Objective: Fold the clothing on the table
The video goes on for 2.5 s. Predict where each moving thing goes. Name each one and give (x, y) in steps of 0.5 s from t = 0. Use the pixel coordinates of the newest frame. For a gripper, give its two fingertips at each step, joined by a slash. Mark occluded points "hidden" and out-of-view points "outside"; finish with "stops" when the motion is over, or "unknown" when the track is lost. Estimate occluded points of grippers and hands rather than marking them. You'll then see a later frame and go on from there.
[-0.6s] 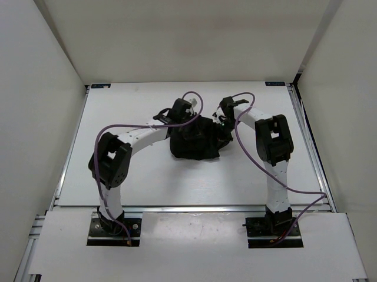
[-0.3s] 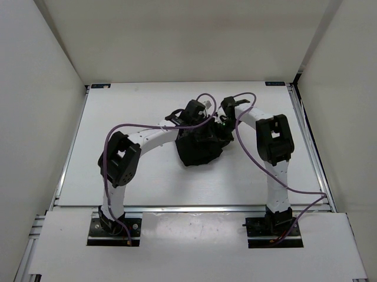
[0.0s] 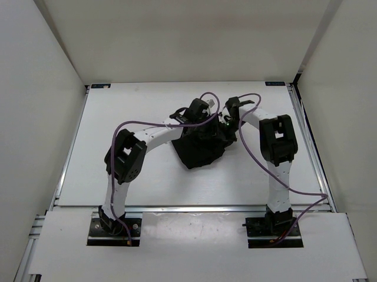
robot's left gripper: (217, 139)/(225, 138) (219, 114)/(227, 111) (191, 145)/(194, 143) (195, 152)/(197, 151) (193, 144)/(200, 140) (155, 131)/(162, 127)
robot's right gripper: (217, 150)/(218, 150) (239, 142)/(241, 142) (222, 133)/(223, 133) (226, 159)/(227, 159) (232, 146)/(233, 147) (243, 140)/(244, 140)

